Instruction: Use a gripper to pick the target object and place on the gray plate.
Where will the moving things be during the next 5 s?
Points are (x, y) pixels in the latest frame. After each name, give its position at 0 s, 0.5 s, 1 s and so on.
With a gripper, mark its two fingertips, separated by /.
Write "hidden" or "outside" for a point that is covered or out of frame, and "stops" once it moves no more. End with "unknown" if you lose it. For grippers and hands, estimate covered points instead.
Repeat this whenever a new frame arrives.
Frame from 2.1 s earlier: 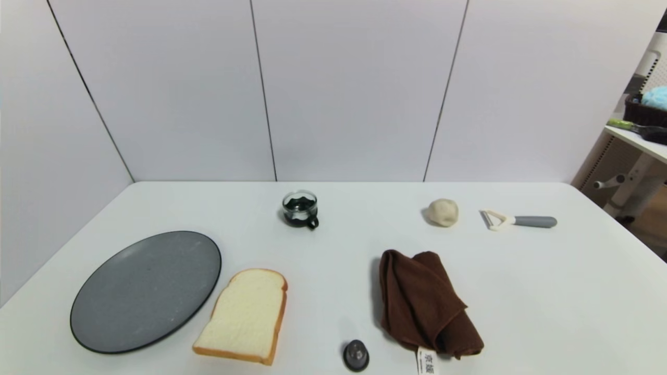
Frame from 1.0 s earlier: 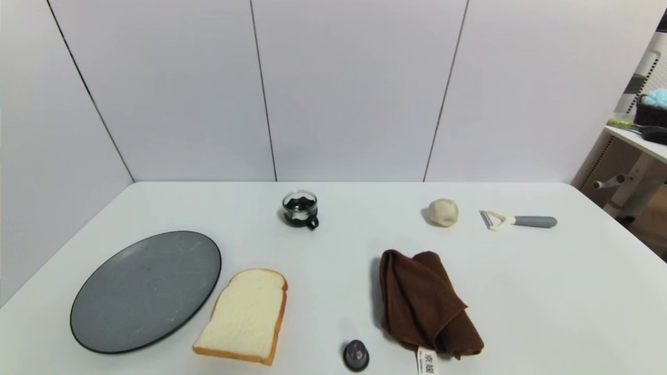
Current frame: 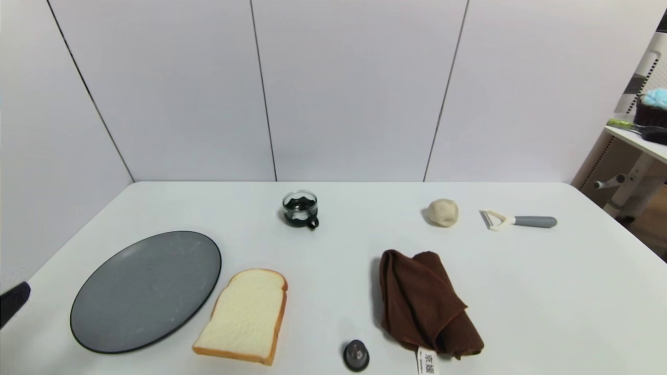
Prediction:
robot's left gripper: outside/(12, 285) (60, 76)/(121, 110) (282, 105)/(336, 151) (372, 158)/(426, 201) (404, 180)/(460, 221) (387, 188)/(451, 212) (366, 208)/(424, 218) (378, 224)/(433, 228) (385, 243)/(437, 248) (388, 258)/(439, 265) (390, 261)/(434, 268)

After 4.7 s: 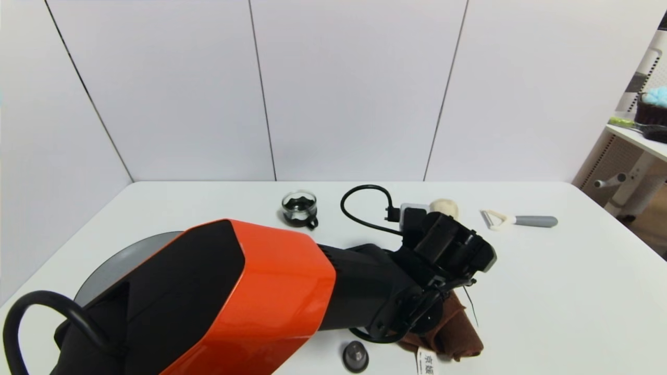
brown folded cloth: (428, 306) (428, 306) (379, 266) (327, 223) (274, 180) (207, 220) (140, 260) (119, 283) (136, 286) (144, 285) (144, 285)
robot's left gripper: (387, 260)/(438, 268) (395, 263)/(429, 268) (408, 260)/(420, 262) (413, 204)/(428, 208) (301, 122)/(315, 127) (149, 140)/(162, 144) (139, 221)/(151, 225) (154, 232)/(166, 235) (149, 218)/(181, 227) (97, 131)/(150, 144) outside/(56, 165)

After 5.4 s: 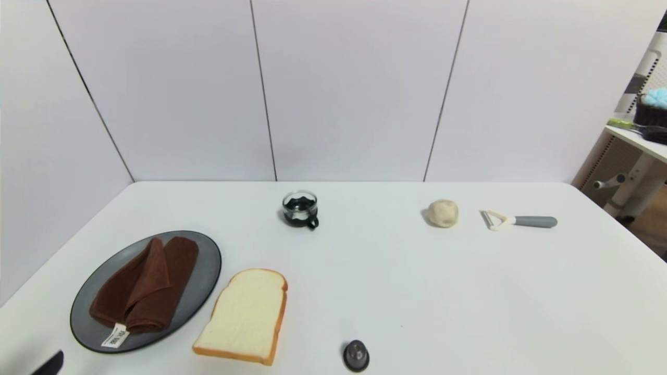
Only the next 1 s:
robot's left gripper: outside/(48, 350) outside outside

